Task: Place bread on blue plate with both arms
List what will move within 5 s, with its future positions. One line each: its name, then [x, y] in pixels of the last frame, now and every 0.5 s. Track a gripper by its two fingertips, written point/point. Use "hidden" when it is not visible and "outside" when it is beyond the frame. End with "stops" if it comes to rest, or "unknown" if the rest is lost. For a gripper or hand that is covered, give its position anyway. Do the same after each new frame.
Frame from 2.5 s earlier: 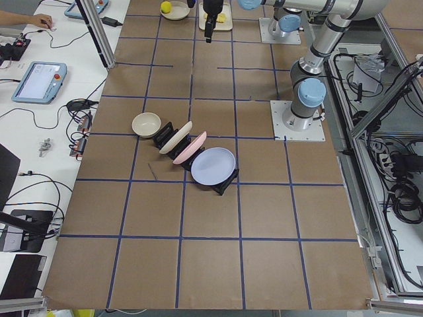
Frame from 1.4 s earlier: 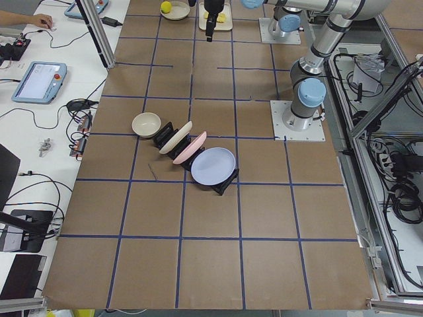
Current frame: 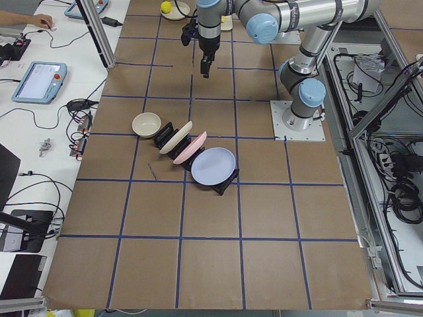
blue plate: [213, 166] [213, 166] [213, 166] [213, 166] [213, 166] [213, 166] [213, 166] [213, 166] [215, 161] [219, 150] [222, 139]
robot's left gripper: [206, 79]/[212, 64] [209, 115]/[216, 97] [212, 143]/[219, 124] [205, 164]/[211, 144] [189, 184]/[196, 164] [189, 186]/[194, 166] [196, 184]/[201, 165] [203, 188]/[207, 169] [205, 186]/[209, 170] [207, 181]/[208, 175] [212, 165]/[212, 163]
robot's right gripper: [208, 4]/outside [211, 12]/[215, 5] [213, 13]/[217, 6] [212, 18]/[217, 11] [211, 21]/[215, 14] [211, 24]/[215, 17] [212, 24]/[215, 18] [213, 21]/[214, 20] [211, 18]/[212, 17] [213, 7]/[213, 6] outside

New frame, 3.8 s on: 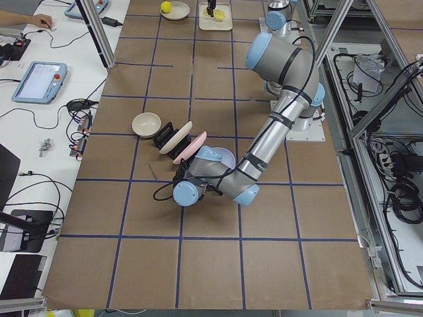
blue plate: [213, 165] [217, 154] [221, 144] [224, 133] [230, 110] [231, 89] [220, 75] hidden hidden hidden hidden
yellow bread: [214, 14] hidden hidden hidden hidden hidden hidden hidden [196, 17] [196, 19] [196, 23]
robot's left gripper: [205, 187]/[209, 169] [207, 182]/[208, 174] [208, 174]/[209, 171] [218, 150]/[219, 148] [232, 120]/[232, 117] [219, 99]/[219, 97] [206, 93]/[206, 91] [207, 69]/[207, 67] [213, 63]/[213, 61] [213, 67]/[213, 61] [212, 76]/[211, 59]
robot's right gripper: [212, 20]/[213, 18] [211, 14]/[211, 13] outside outside outside outside outside [202, 7]/[201, 5] [195, 22]/[195, 21] [194, 26]/[194, 25] [194, 27]/[194, 25]

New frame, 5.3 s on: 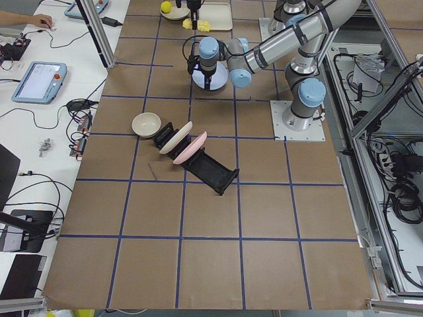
yellow bread: [196, 25] [200, 37] [203, 48] [204, 55] [206, 62] [208, 68] stops
robot's left gripper: [208, 87]/[209, 72] [213, 90]/[216, 76] [220, 66]/[223, 51] [225, 52]/[227, 36] [229, 49]/[230, 34] [227, 44]/[229, 30] [222, 46]/[225, 32] stops
robot's right gripper: [195, 33]/[195, 31] [199, 46]/[198, 44] [204, 55]/[204, 54] [206, 65]/[206, 63] [207, 70]/[207, 68] [206, 73]/[206, 64] [202, 68]/[202, 58] [187, 26]/[186, 16] outside outside outside

